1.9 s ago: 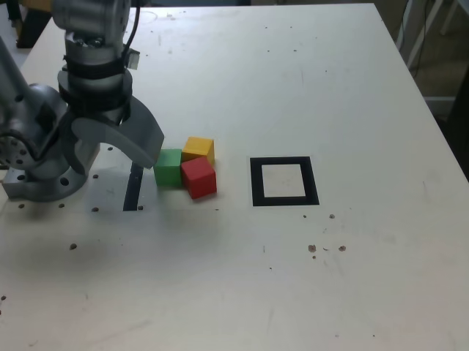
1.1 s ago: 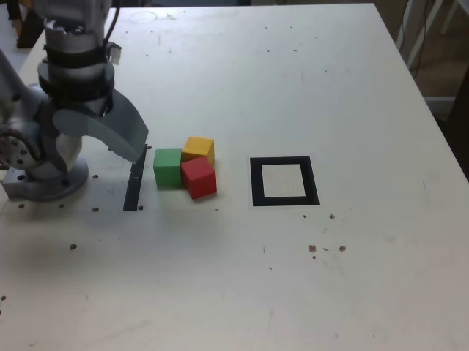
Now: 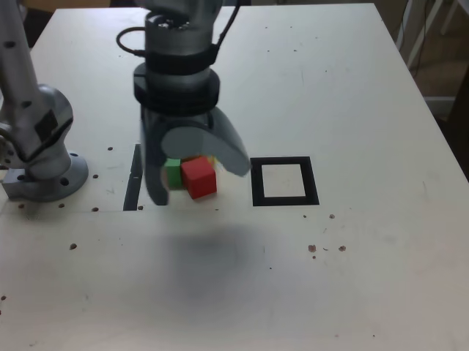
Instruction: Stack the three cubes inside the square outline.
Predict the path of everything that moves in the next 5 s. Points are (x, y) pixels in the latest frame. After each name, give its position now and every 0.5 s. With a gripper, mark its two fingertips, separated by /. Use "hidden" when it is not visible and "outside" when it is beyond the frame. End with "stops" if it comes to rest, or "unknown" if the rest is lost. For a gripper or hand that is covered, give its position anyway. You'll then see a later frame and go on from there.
red cube: (199, 178) (199, 178) (199, 178) (199, 178) (199, 178) (201, 175) (198, 167) (234, 160) (282, 160) (287, 162) (286, 166)
gripper: (237, 188)/(163, 190) (239, 195)/(177, 204) (240, 189)/(185, 199) (229, 197)/(181, 205) (230, 191)/(188, 200) (216, 191)/(195, 196) (203, 182)/(185, 186) (244, 177)/(223, 180) (293, 180)/(270, 180) (297, 180)/(276, 180) (292, 183)/(271, 183)

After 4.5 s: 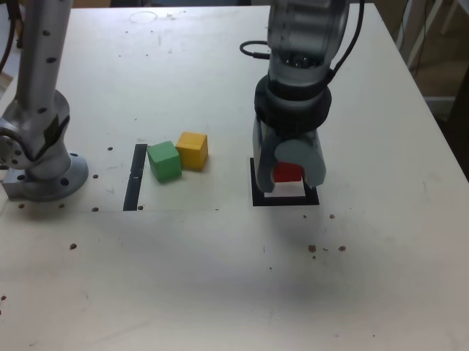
red cube: (287, 162) (286, 166) (284, 169) stops
gripper: (297, 180)/(276, 180) (292, 183)/(271, 183) (297, 187)/(271, 187) (326, 189)/(264, 187) (304, 139)/(238, 132) (270, 131)/(213, 99) (223, 141)/(195, 88) (209, 143)/(200, 90) (199, 159)/(195, 108) (197, 178)/(196, 128) (195, 177)/(195, 129)

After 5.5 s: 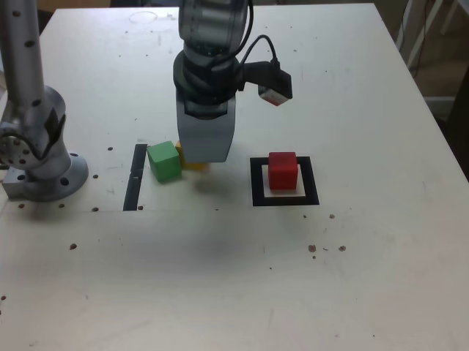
yellow cube: (192, 151) (191, 151) (188, 145) (188, 144) (195, 141) (225, 130) (255, 120) (273, 119) (275, 129) (279, 141) (285, 148)
gripper: (201, 175)/(199, 131) (202, 174)/(199, 134) (198, 167)/(193, 135) (197, 163)/(193, 136) (201, 158)/(196, 132) (226, 135)/(218, 109) (268, 133)/(252, 107) (290, 136)/(277, 107) (290, 149)/(277, 121) (295, 160)/(282, 132) (301, 167)/(288, 139)

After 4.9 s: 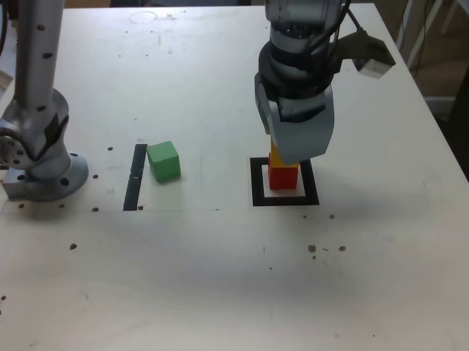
green cube: (163, 162) (163, 162) (163, 162) (163, 162) (163, 162) (163, 162) (163, 161) (162, 160) (159, 158) (163, 158) (174, 143)
gripper: (301, 167)/(288, 139) (305, 176)/(285, 133) (307, 178)/(285, 125) (276, 146)/(254, 92) (205, 133)/(178, 85) (181, 144)/(151, 103) (178, 172)/(148, 131) (170, 180)/(144, 144) (168, 178)/(149, 149) (167, 168)/(157, 155) (188, 153)/(180, 146)

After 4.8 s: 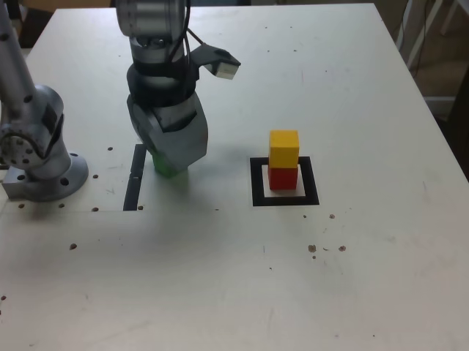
green cube: (169, 158) (182, 120) (200, 91) (240, 94) (279, 98) (285, 111) (283, 119) (282, 125) (281, 125) stops
gripper: (178, 163)/(171, 156) (204, 122)/(190, 114) (197, 83)/(195, 82) (247, 74)/(245, 74) (270, 97)/(268, 97) (275, 110)/(273, 110) (272, 118)/(269, 118) (286, 125)/(273, 123) (293, 127)/(275, 125) (326, 123)/(263, 116) (334, 104)/(265, 101)

